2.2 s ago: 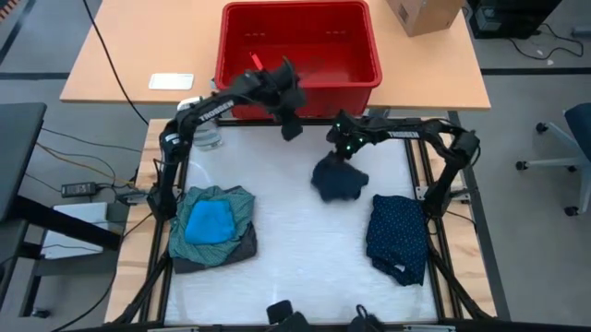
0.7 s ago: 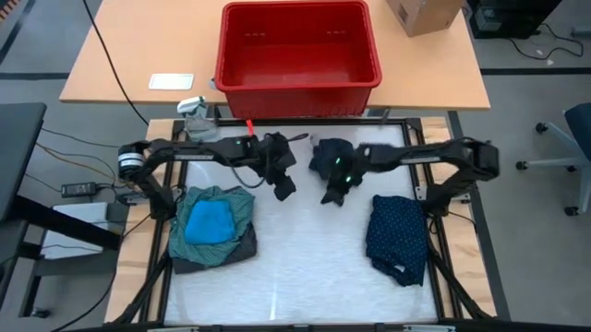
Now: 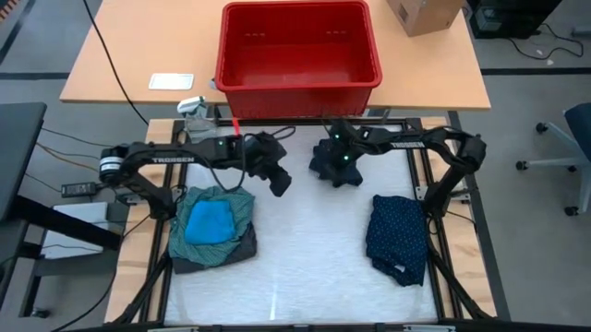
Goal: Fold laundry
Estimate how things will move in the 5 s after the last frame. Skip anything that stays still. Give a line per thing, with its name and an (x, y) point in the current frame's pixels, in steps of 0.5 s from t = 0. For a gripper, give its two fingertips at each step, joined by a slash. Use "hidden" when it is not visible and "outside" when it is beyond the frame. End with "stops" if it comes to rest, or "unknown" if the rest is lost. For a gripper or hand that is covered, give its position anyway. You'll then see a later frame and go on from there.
dark navy shorts: (335, 163) (339, 166) (323, 193) (316, 197) (308, 201) (304, 204) (305, 205) (304, 196) (295, 196) stops
robot's left gripper: (287, 173)/(291, 178) (277, 156)/(281, 161) (270, 150)/(274, 154) (282, 180)/(285, 185) (288, 217)/(289, 224) (295, 225)/(297, 231) (298, 218)/(298, 218) (315, 161)/(315, 161) (290, 167)/(293, 167) (296, 163)/(300, 164) (296, 155)/(297, 160)
robot's right gripper: (317, 178)/(319, 177) (329, 179)/(331, 175) (315, 201)/(315, 200) (311, 159)/(313, 158) (315, 166)/(317, 164) (314, 174)/(316, 172) (314, 176)/(316, 174) (330, 153)/(330, 151) (342, 158)/(344, 154) (321, 191)/(324, 187) (307, 214)/(312, 209)

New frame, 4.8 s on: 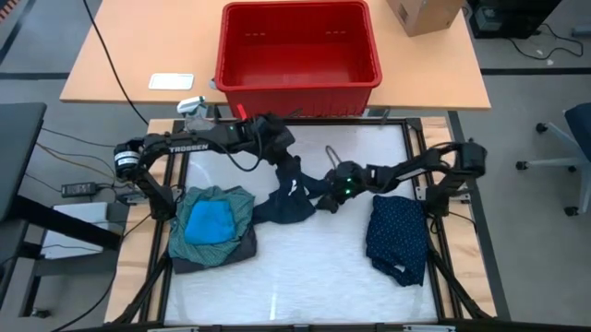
dark navy shorts: (292, 196) (290, 196) (322, 198) (341, 200) (344, 198) (345, 191) (355, 171) (337, 163) (324, 163) (323, 152) (318, 143)
robot's left gripper: (296, 162)/(299, 166) (290, 149)/(293, 153) (290, 167)/(290, 172) (307, 164)/(308, 176) (317, 167)/(317, 181) (320, 161)/(322, 171) (322, 149)/(322, 149) (307, 130)/(307, 130) (297, 147)/(302, 160) (310, 160)/(317, 179) (313, 155)/(324, 174)
robot's right gripper: (314, 208)/(318, 202) (305, 215)/(306, 214) (354, 205)/(354, 205) (365, 203)/(366, 203) (370, 199)/(370, 199) (360, 182)/(360, 182) (368, 157)/(368, 156) (352, 130)/(353, 130) (338, 139)/(338, 138) (337, 123)/(337, 122) (329, 118)/(330, 118)

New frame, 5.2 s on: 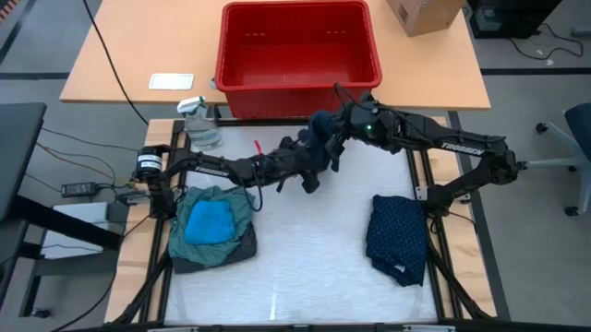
dark navy shorts: (316, 143) (310, 161) (304, 190) (305, 188) (302, 186) (320, 188) (324, 188) (326, 191) (329, 198) (330, 203) (327, 207)
robot's left gripper: (314, 150)/(325, 166) (304, 151)/(305, 152) (287, 178)/(287, 179) (268, 165)/(271, 165) (257, 171)/(261, 172) (282, 177)/(286, 179) (275, 188)/(278, 191) (283, 199)/(280, 205) (285, 206)/(281, 212) (286, 219)/(281, 225) (283, 219)/(283, 219)
robot's right gripper: (328, 117)/(328, 117) (345, 126)/(345, 125) (350, 175)/(350, 174) (328, 152)/(330, 148) (336, 188)/(339, 183) (365, 177)/(368, 170) (322, 207)/(323, 200) (308, 238)/(308, 231) (331, 250)/(332, 249) (337, 263)/(339, 252) (343, 258)/(343, 257)

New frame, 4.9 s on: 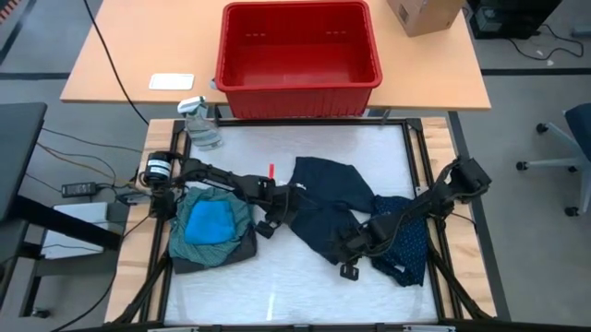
dark navy shorts: (331, 204) (313, 218) (313, 218) (309, 207) (309, 207) (309, 207) (322, 209) (314, 204) (310, 188) (293, 222) (293, 222)
robot's left gripper: (285, 219)/(284, 221) (268, 230)/(268, 231) (292, 195)/(292, 195) (287, 174)/(288, 180) (284, 187)/(289, 191) (265, 217)/(274, 222) (264, 204)/(273, 208) (267, 201)/(276, 205) (266, 166)/(274, 171) (275, 169)/(283, 173) (275, 202)/(282, 206)
robot's right gripper: (341, 260)/(342, 258) (345, 251)/(345, 251) (354, 216)/(354, 216) (338, 199)/(342, 195) (313, 181)/(315, 174) (304, 192)/(304, 184) (324, 193)/(325, 191) (308, 169)/(311, 163) (310, 185)/(313, 179) (306, 178)/(309, 173) (319, 195)/(325, 192)

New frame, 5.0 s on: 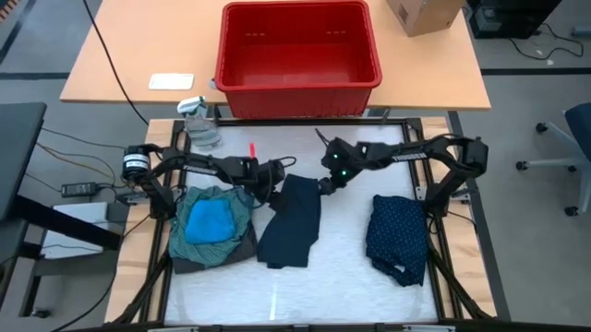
dark navy shorts: (293, 222) (296, 220) (301, 203) (308, 150) (315, 174) (312, 195) (306, 194) (304, 194) (302, 194) (296, 197) (288, 200)
robot's left gripper: (275, 202)/(282, 206) (282, 195)/(288, 199) (299, 189)/(299, 189) (307, 128)/(307, 128) (301, 193)/(301, 193) (298, 193)/(299, 193) (295, 180)/(298, 181) (281, 187)/(288, 190) (289, 196)/(294, 200) (276, 199)/(281, 203) (276, 188)/(280, 193)
robot's right gripper: (319, 195)/(325, 192) (311, 200)/(321, 196) (318, 187)/(318, 187) (323, 122)/(323, 122) (332, 188)/(332, 188) (329, 189)/(329, 188) (322, 188)/(327, 183) (315, 195)/(314, 188) (313, 200)/(314, 195) (302, 200)/(300, 190) (294, 205)/(293, 197)

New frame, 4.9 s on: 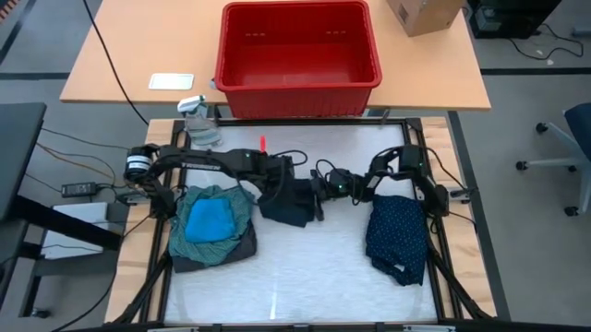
dark navy shorts: (288, 200) (287, 198) (285, 194) (285, 185) (283, 184) (283, 184) (278, 184) (278, 187) (281, 186) (283, 185) (292, 187)
robot's left gripper: (277, 189)/(281, 193) (281, 179)/(284, 184) (282, 172)/(285, 177) (279, 179)/(282, 184) (281, 179)/(285, 184) (277, 172)/(285, 178) (265, 179)/(277, 184) (270, 181)/(282, 186) (273, 181)/(284, 186) (257, 180)/(269, 188) (269, 185)/(279, 190)
robot's right gripper: (295, 204)/(294, 195) (291, 200)/(290, 191) (293, 217)/(291, 207) (291, 204)/(291, 195) (314, 201)/(314, 193) (313, 194)/(316, 192) (310, 186)/(316, 184) (289, 188)/(293, 187) (295, 187)/(296, 186) (321, 191)/(329, 187) (301, 192)/(313, 192)

